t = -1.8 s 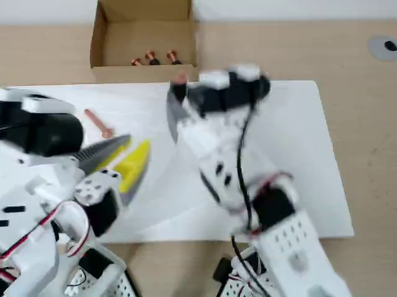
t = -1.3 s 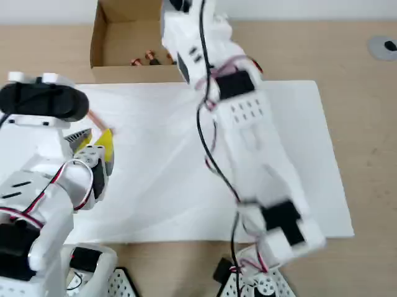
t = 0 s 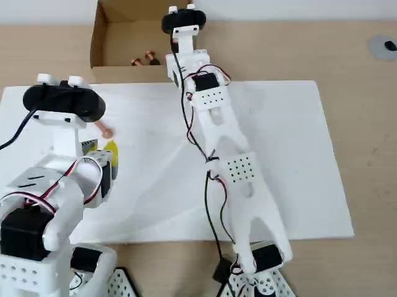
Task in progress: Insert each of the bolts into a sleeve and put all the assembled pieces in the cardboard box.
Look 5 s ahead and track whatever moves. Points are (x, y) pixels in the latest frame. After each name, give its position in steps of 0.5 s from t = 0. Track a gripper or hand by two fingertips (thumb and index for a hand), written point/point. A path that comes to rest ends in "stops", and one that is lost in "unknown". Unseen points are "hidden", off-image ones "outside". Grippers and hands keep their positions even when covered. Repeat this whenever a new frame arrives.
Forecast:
left gripper: (97, 140)/(112, 140) (93, 152)/(107, 153) (72, 159)/(89, 157) (65, 154)/(81, 152) (62, 147)/(77, 145) (88, 131)/(104, 124) (89, 131)/(105, 122) (92, 144)/(109, 133) (95, 144)/(112, 136) (94, 136)/(111, 127) (94, 130)/(110, 122)
right gripper: (172, 48)/(183, 46) (168, 52)/(190, 48) (190, 43)/(215, 38) (211, 92)/(238, 86) (230, 157)/(261, 148) (231, 169)/(262, 160) stops

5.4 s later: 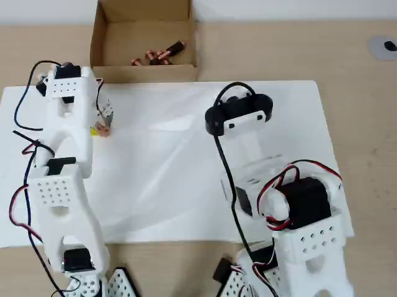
copper bolt: (96, 124) (92, 119) (88, 103) (101, 129) (113, 155) (123, 175) (123, 172) stops
left gripper: (93, 134)/(109, 127) (91, 128)/(99, 123) (87, 110)/(96, 106) (97, 131)/(103, 133) (107, 153)/(109, 159) (112, 168)/(115, 177) (102, 159)/(116, 163) (98, 164)/(113, 158) (101, 186)/(111, 177) (100, 183)/(112, 165) (103, 181)/(123, 133)
right gripper: (231, 170)/(262, 161) (231, 169)/(262, 160) (231, 167)/(263, 158) (235, 164)/(267, 157) (238, 162)/(270, 155) (241, 160)/(273, 154) stops

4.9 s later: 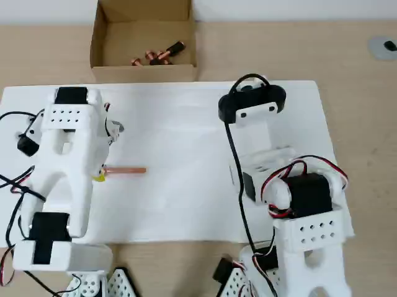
copper bolt: (123, 171) (123, 171) (123, 171) (122, 170) (121, 171) (124, 184) (125, 186) stops
left gripper: (102, 181)/(123, 129) (108, 184)/(122, 147) (115, 187)/(121, 165) (116, 186)/(119, 169) (110, 181)/(114, 166) (102, 182)/(108, 171) (98, 186)/(109, 181) (94, 189)/(111, 191) (101, 189)/(116, 193) (112, 187)/(122, 194) (118, 186)/(125, 194)

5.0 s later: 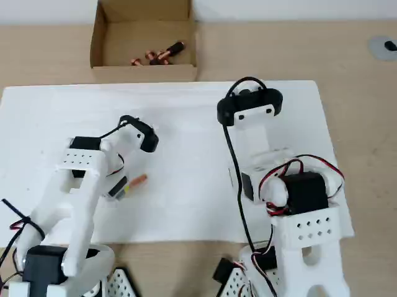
copper bolt: (125, 189) (122, 178) (128, 150) (125, 154) (124, 151) stops
left gripper: (118, 186)/(125, 194) (118, 176)/(124, 185) (115, 151)/(119, 161) (112, 150)/(113, 159) (112, 145)/(113, 156) (108, 131)/(116, 139) (100, 137)/(115, 131) (99, 163)/(108, 149) (107, 160)/(110, 146) (114, 153)/(115, 141) (114, 155)/(115, 144)

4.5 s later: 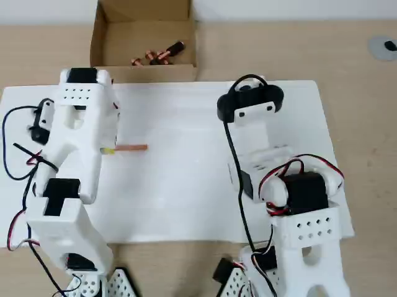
copper bolt: (125, 148) (124, 150) (124, 151) (124, 153) (124, 118) (115, 111) (84, 152) (66, 169) (67, 170) (74, 174) (82, 179)
left gripper: (114, 153)/(115, 141) (114, 155)/(115, 144) (114, 157)/(115, 146) (114, 158)/(115, 148) (109, 117)/(115, 108) (102, 105)/(112, 99) (68, 142)/(81, 136) (49, 160)/(65, 152) (54, 163)/(69, 156) (63, 169)/(76, 163) (73, 175)/(84, 169)
right gripper: (239, 157)/(270, 150) (239, 157)/(270, 150) (239, 157)/(270, 150) (239, 157)/(270, 150) (243, 159)/(275, 154) (243, 158)/(275, 155) (243, 168)/(280, 166) (245, 169)/(283, 168) (243, 171)/(278, 170) (240, 179)/(270, 177) (238, 186)/(262, 184)

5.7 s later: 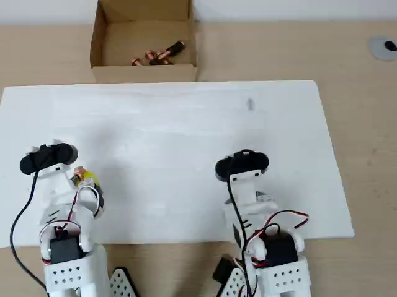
black sleeve: (223, 270) (223, 270) (223, 270) (223, 270) (223, 270) hidden hidden (167, 164) (231, 129) (259, 153) (223, 156)
human hand: outside outside outside outside (204, 269)/(207, 243) (204, 250)/(212, 224) (187, 227)/(194, 195) (170, 204)/(176, 166) (229, 157)/(231, 126) (271, 186)/(258, 158) (256, 184)/(227, 155)

